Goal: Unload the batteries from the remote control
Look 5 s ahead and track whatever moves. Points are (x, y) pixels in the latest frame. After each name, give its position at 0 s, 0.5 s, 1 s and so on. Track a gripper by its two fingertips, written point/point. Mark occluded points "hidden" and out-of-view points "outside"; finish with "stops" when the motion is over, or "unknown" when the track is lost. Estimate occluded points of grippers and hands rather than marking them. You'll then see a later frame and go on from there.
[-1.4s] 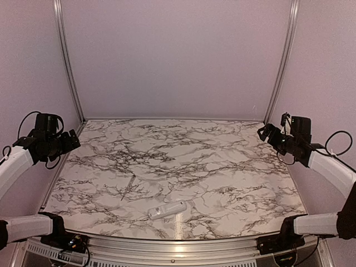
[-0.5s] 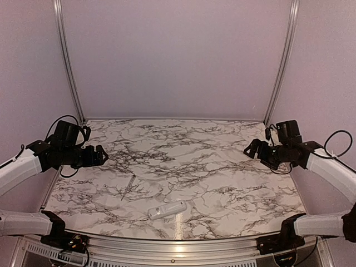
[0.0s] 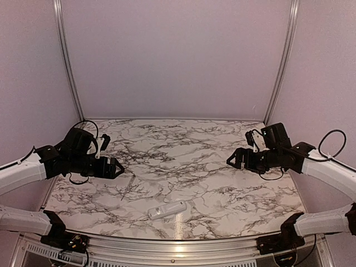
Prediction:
white remote control: (167, 210) (167, 210) (167, 210) (167, 210) (167, 210) (167, 210) (167, 209) (171, 198) (176, 190) (183, 182) (183, 183)
white battery cover: (175, 206) (175, 206) (175, 206) (175, 206) (175, 206) (175, 206) (175, 206) (179, 195) (183, 185) (190, 178) (191, 179)
robot's left gripper: (108, 169)/(124, 170) (124, 180)/(138, 187) (144, 196)/(155, 212) (150, 202)/(158, 219) (150, 205)/(158, 222) (152, 207)/(158, 221) (155, 209)/(159, 219) (157, 199)/(161, 210) (161, 191)/(166, 202) (167, 184)/(172, 195) (167, 184)/(172, 196)
robot's right gripper: (227, 162)/(244, 166) (227, 162)/(244, 167) (230, 164)/(246, 168) (232, 166)/(249, 170) (233, 168)/(249, 173) (233, 168)/(249, 173) (232, 169)/(248, 174) (230, 169)/(246, 175) (223, 162)/(233, 173) (196, 174)/(207, 185) (186, 170)/(193, 178)

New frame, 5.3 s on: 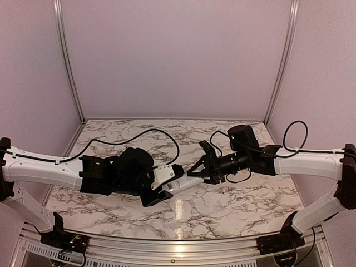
white remote control: (184, 184) (185, 176) (185, 166) (185, 153) (193, 144) (186, 138) (181, 134) (176, 130) (174, 127) (175, 125) (176, 123)
white battery cover: (191, 180) (193, 171) (192, 161) (193, 149) (200, 140) (194, 134) (189, 130) (185, 127) (183, 124) (184, 122) (185, 121)
robot's left gripper: (167, 184)/(172, 196) (165, 179)/(172, 197) (142, 152)/(161, 172) (129, 155)/(150, 165) (127, 147)/(145, 142) (139, 147)/(151, 136) (157, 133)/(161, 122) (165, 128)/(166, 120) (170, 130)/(171, 123) (171, 126)/(171, 123) (171, 124)/(171, 121)
robot's right gripper: (188, 174)/(192, 179) (188, 173)/(190, 176) (189, 160)/(191, 162) (192, 147)/(195, 149) (202, 138)/(204, 140) (195, 132)/(196, 134) (192, 119)/(192, 122) (186, 121)/(186, 124) (185, 122)/(185, 125) (187, 119)/(186, 122) (185, 114)/(186, 123)

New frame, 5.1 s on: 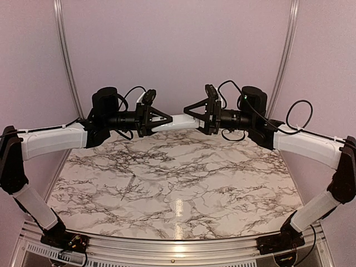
white remote control: (176, 123) (174, 125) (180, 132) (180, 137) (179, 138) (177, 142) (178, 141) (181, 140) (182, 139) stops
white battery cover: (185, 120) (184, 122) (189, 131) (190, 135) (189, 136) (187, 141) (188, 140) (190, 138) (192, 137) stops
robot's left gripper: (171, 123)/(172, 120) (171, 126)/(171, 123) (175, 131)/(176, 128) (177, 137)/(179, 135) (176, 138)/(178, 136) (174, 142)/(177, 140) (176, 142)/(179, 140) (178, 141)/(181, 138) (180, 140)/(183, 137) stops
robot's right gripper: (185, 110)/(187, 121) (194, 110)/(203, 122) (197, 113)/(210, 123) (199, 119)/(217, 128) (219, 116)/(234, 127) (200, 117)/(216, 126) (189, 125)/(204, 132) (187, 129)/(202, 135) stops

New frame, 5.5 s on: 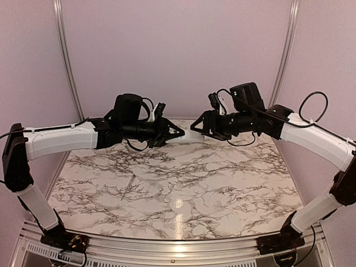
white remote control: (184, 136) (186, 134) (188, 131) (188, 129) (188, 129) (187, 129) (187, 129) (188, 129) (189, 129) (186, 140) (179, 161)
white battery cover: (194, 135) (195, 132) (197, 128) (197, 126) (197, 126) (196, 125) (196, 124) (227, 163) (267, 216) (273, 224) (273, 224)
robot's left gripper: (182, 137)/(184, 134) (183, 134)/(185, 131) (185, 131)/(187, 128) (185, 130)/(187, 128) (184, 130)/(186, 127) (184, 130)/(186, 127) (184, 130)/(186, 127) (186, 130)/(188, 127) (186, 130)/(188, 127) (183, 140)/(185, 138) (176, 161)/(179, 159)
robot's right gripper: (191, 128)/(201, 132) (195, 125)/(203, 129) (198, 120)/(205, 125) (200, 120)/(205, 123) (203, 120)/(205, 122) (204, 121)/(205, 121) (205, 118)/(205, 118) (201, 119)/(201, 119) (200, 126)/(200, 126) (202, 128)/(203, 129) (210, 129)/(214, 131)

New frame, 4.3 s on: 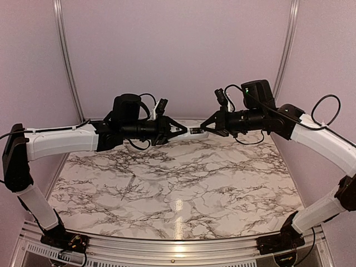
white remote control: (188, 133) (181, 154) (174, 175) (171, 187) (169, 191) stops
robot's left gripper: (184, 134)/(187, 131) (178, 153)/(181, 151) (170, 176)/(173, 174) (168, 187)/(171, 185) (168, 189)/(171, 187) (159, 193)/(169, 190) (154, 191)/(167, 188) (148, 188)/(162, 187) (133, 171)/(154, 172) (116, 177)/(135, 181) (118, 186)/(131, 190)
robot's right gripper: (201, 127)/(201, 127) (206, 128)/(210, 129) (210, 135)/(219, 138) (209, 138)/(222, 142) (209, 138)/(223, 143) (209, 137)/(224, 143) (210, 138)/(226, 143) stops

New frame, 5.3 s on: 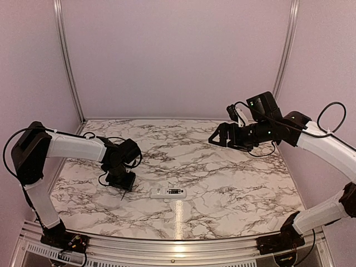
thin clear-handled screwdriver: (128, 187) (129, 187) (132, 187) (137, 178) (155, 175) (175, 172) (180, 173) (183, 174) (183, 175) (182, 177) (181, 179)
robot's left gripper: (121, 187)/(130, 190) (126, 188)/(130, 189) (131, 188)/(133, 189) (137, 180)/(139, 180) (157, 174)/(159, 175) (175, 173)/(177, 174) (181, 174)/(183, 176) (183, 173)/(184, 175) (185, 175)/(187, 177) (185, 176)/(186, 178) (185, 179)/(186, 181)
robot's right gripper: (210, 140)/(228, 145) (209, 140)/(228, 144) (210, 141)/(229, 144) (208, 141)/(226, 145) (199, 148)/(214, 153) (193, 162)/(206, 171) (185, 160)/(194, 171) (184, 164)/(190, 173) (186, 170)/(190, 176) (186, 172)/(189, 176) (186, 175)/(189, 179)

